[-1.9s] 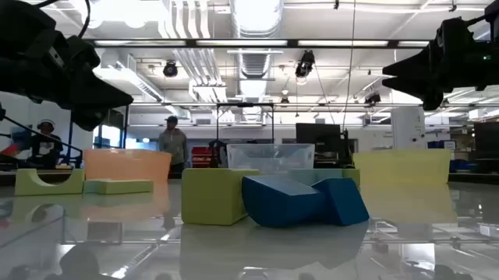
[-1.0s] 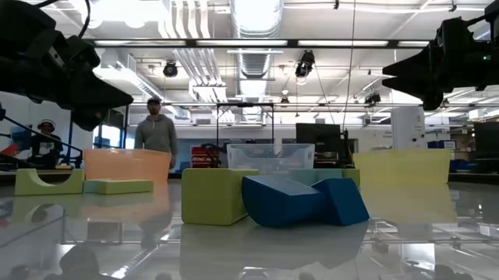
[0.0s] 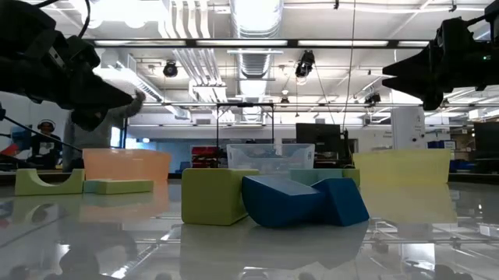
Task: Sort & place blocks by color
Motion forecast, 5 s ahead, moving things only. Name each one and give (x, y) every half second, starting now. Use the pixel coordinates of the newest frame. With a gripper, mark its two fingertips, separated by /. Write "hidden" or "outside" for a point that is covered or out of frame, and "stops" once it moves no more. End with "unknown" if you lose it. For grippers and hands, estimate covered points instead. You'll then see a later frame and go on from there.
robot's left gripper: (128, 107)/(128, 107) (127, 107)/(127, 107) (139, 55)/(139, 55) (124, 2)/(124, 2) outside (149, 10)/(149, 10) (148, 13)/(148, 13) stops
robot's right gripper: (381, 86)/(382, 96) (380, 55)/(380, 71) (382, 45)/(381, 61) (387, 29)/(385, 47) (376, 23)/(375, 42) (356, 38)/(363, 50) (335, 61)/(338, 70) (345, 106)/(340, 112) (346, 137)/(340, 142) (340, 156)/(333, 159) (351, 160)/(336, 163)

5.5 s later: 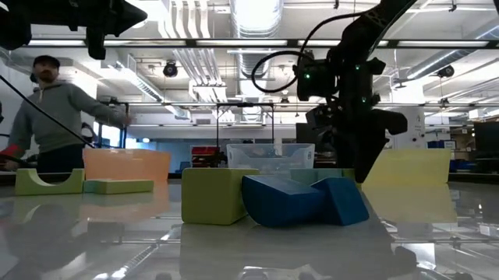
small green block: (352, 178) (349, 152) (347, 125) (350, 107) (372, 121) (381, 141) (384, 154) hidden hidden hidden hidden
robot's left gripper: (147, 14)/(147, 14) (147, 14)/(147, 14) (147, 15)/(147, 15) (147, 15)/(147, 15) (147, 15)/(147, 15) (147, 17)/(147, 17) (147, 18)/(147, 18) (147, 19)/(147, 19) (146, 19)/(146, 19) (148, 20)/(148, 20) (158, 26)/(158, 26)
robot's right gripper: (357, 181)/(344, 183) (358, 171)/(350, 173) (340, 119)/(341, 124) (343, 107)/(354, 111) (368, 127)/(378, 128) (373, 141)/(384, 142) (379, 166)/(390, 167) (381, 172)/(392, 173) (373, 161)/(390, 164) (348, 102)/(363, 109) (334, 51)/(347, 64)

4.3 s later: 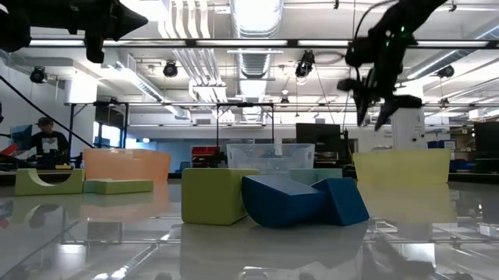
light teal block: (97, 186) (97, 186) (97, 186) (97, 186) (97, 186) (97, 186) (97, 186) (97, 186) (97, 186) (99, 180) (109, 151)
robot's left gripper: (147, 19)/(147, 19) (153, 26)/(153, 26) (168, 21)/(168, 21) (168, 70)/(168, 70) (113, 110)/(113, 110) (66, 106)/(66, 106) (55, 120)/(48, 108) (69, 136)/(62, 123) (99, 150)/(123, 144) (89, 175)/(115, 174) (101, 183)/(116, 182)
robot's right gripper: (359, 128)/(374, 133) (336, 65)/(349, 76) (330, 42)/(341, 57) (321, 34)/(330, 50) (321, 36)/(329, 51) (322, 36)/(329, 51) (322, 36)/(329, 51) (322, 36)/(329, 51) (323, 38)/(330, 53) stops

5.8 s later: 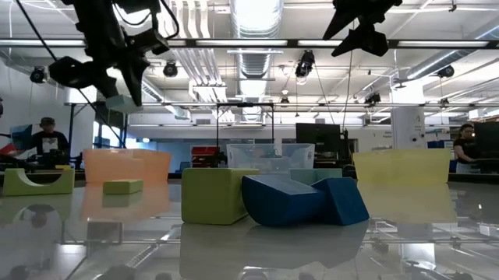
light teal block: (124, 104) (127, 126) (132, 153) hidden hidden hidden hidden hidden hidden hidden hidden
robot's left gripper: (124, 107)/(137, 103) (127, 125)/(137, 122) (129, 155)/(138, 154) (130, 160)/(139, 160) (132, 160)/(142, 160) (131, 156)/(145, 156) (148, 119)/(160, 115) (179, 73)/(189, 61) (197, 38)/(203, 20) (192, 14)/outside (188, 7)/outside
robot's right gripper: (323, 40)/(331, 55) (323, 40)/(331, 55) (323, 40)/(331, 55) (323, 40)/(331, 55) (323, 40)/(331, 55) (323, 40)/(332, 55) (323, 34)/(333, 51) outside/(340, 21) outside outside (312, 19)/(349, 59)

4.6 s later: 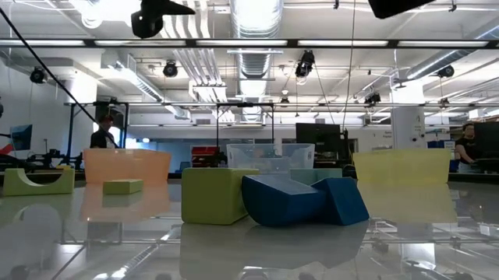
blue triangular block: (337, 202) (337, 202) (337, 202) (337, 202) (337, 202) (345, 202) (352, 201) (354, 201) (354, 201) (354, 191) (352, 128)
blue half-cylinder block: (283, 201) (283, 201) (283, 201) (283, 201) (283, 201) (283, 201) (283, 200) (283, 200) (280, 201) (270, 205) (270, 205)
robot's right gripper: outside (314, 40)/(355, 80) (319, 121)/(364, 150) (304, 126)/(349, 153) (305, 134)/(350, 159) (310, 142)/(353, 165) (328, 135)/(375, 153) (320, 138)/(381, 156) (299, 178)/(361, 193) (322, 189)/(361, 197) (320, 106)/(344, 115)

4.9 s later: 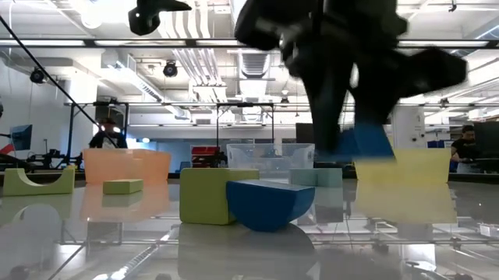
blue triangular block: (358, 145) (327, 59) (305, 68) (291, 103) (272, 140) (273, 161) (273, 169) (273, 173) stops
robot's left gripper: (187, 7)/outside outside outside outside outside outside outside (194, 8)/outside (156, 60)/(167, 45) (101, 114)/(104, 106) (50, 151)/(44, 147)
robot's right gripper: (325, 127)/(352, 135) (314, 53)/(329, 61) (295, 73)/(304, 79) (285, 106)/(291, 111) (272, 141)/(272, 143) (274, 164)/(273, 165) (273, 165)/(273, 167) (274, 148)/(276, 151) (276, 80)/(279, 86) (280, 10)/(283, 21) outside/(278, 11)

